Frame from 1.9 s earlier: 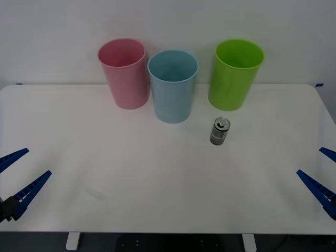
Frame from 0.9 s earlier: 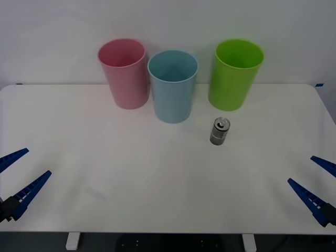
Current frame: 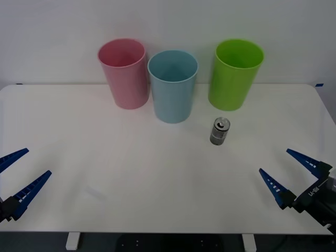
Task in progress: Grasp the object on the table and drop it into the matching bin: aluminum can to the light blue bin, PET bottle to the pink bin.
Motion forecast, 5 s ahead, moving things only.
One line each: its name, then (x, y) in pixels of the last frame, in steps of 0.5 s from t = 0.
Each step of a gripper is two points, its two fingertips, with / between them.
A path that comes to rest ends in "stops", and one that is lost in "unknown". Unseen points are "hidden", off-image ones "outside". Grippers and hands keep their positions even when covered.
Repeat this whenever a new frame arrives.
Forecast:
black and silver aluminum can: (220, 131) (220, 131) (220, 131) (220, 131) (220, 131) (220, 131) (220, 131) (220, 131) (220, 132) (228, 133) (237, 130)
robot's right gripper: (263, 170)/(289, 152) (247, 160)/(270, 144) (235, 154)/(257, 140) (224, 148)/(247, 136) (216, 141)/(240, 130) (209, 137)/(234, 126) (203, 134)/(227, 123) (203, 132)/(225, 122) (212, 128)/(216, 126) (221, 127)/(223, 127) (232, 126)/(234, 125)

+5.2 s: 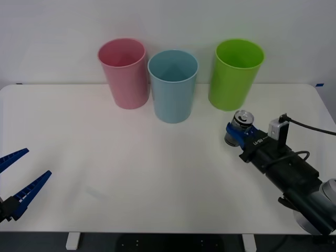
black and silver aluminum can: (239, 128) (238, 109) (235, 86) (226, 70) (209, 54) (194, 43) (186, 43) (178, 42) hidden hidden hidden
robot's right gripper: (231, 121)/(233, 120) (228, 102)/(229, 101) (225, 75)/(227, 74) (213, 63)/(215, 62) (198, 47)/(199, 46) (183, 36)/(185, 36) (169, 36)/(171, 36) (168, 36)/(169, 36) (158, 40)/(178, 32) (160, 41)/(186, 29) (181, 54)/(206, 40)

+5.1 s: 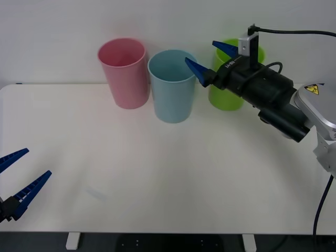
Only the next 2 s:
robot's right gripper: (185, 57)/(210, 42) (214, 82)/(238, 65) (233, 111)/(254, 90) (249, 139)/(271, 115) (268, 157)/(292, 131)

